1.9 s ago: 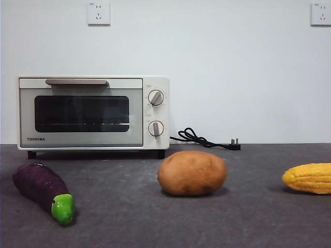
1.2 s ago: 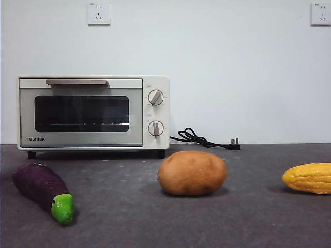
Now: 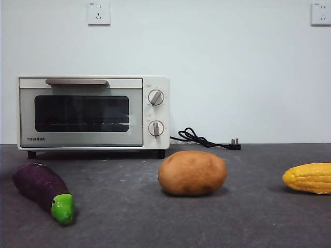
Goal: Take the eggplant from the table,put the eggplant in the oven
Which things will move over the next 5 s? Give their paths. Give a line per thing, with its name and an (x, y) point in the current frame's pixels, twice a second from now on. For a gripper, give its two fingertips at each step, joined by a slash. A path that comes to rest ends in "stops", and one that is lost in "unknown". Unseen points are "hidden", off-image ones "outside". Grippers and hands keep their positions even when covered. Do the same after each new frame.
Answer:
oven door with glass window: (81, 112) (81, 112) (81, 112) (81, 112) (81, 112) (81, 112) (81, 112) (77, 113) (73, 120) (69, 139) (67, 150)
left gripper: outside outside outside (58, 62)/(60, 59) (63, 76)/(65, 73) (67, 79)/(69, 77) (69, 79)/(71, 77) (86, 83)/(89, 81) (91, 96)/(94, 93) (90, 112)/(93, 109) (90, 108)/(94, 104)

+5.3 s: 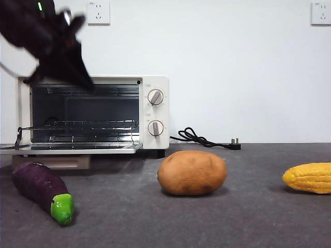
purple eggplant: (43, 191) (43, 191) (43, 191) (43, 191) (43, 191) (43, 191) (43, 191) (43, 191) (42, 189) (39, 163) (52, 82)
right gripper: outside outside outside outside outside outside (18, 75)/(95, 113) (3, 175)/(79, 185) (20, 208)/(80, 204) (43, 182)/(66, 177) (47, 95)/(67, 101)

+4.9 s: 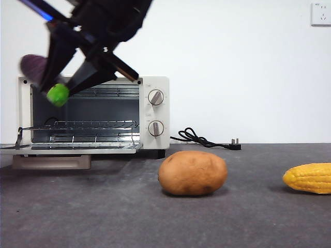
purple eggplant: (44, 78) (82, 98) (75, 104) (89, 108) (77, 115) (59, 119) stops
right gripper: (41, 91)/(63, 98) (71, 106)/(86, 115) (60, 108)/(72, 118) (76, 112)/(84, 120) (89, 108)/(97, 118) (85, 90)/(96, 101) (97, 40)/(112, 48) outside outside outside outside

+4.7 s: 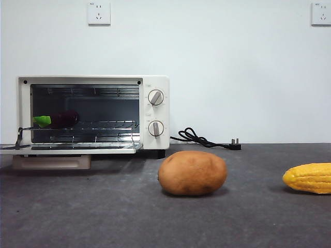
purple eggplant: (58, 119) (58, 119) (58, 119) (58, 119) (58, 119) (58, 119) (58, 119) (58, 119) (58, 119) (60, 117) (68, 112)
oven door with glass window: (67, 150) (67, 150) (67, 150) (67, 150) (67, 150) (67, 150) (67, 150) (67, 150) (67, 150) (69, 141) (74, 119)

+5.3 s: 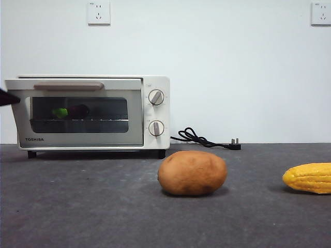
purple eggplant: (71, 112) (77, 116) stops
left gripper: (19, 102)/(20, 99) (36, 92)/(38, 89) outside outside outside outside outside outside outside outside outside

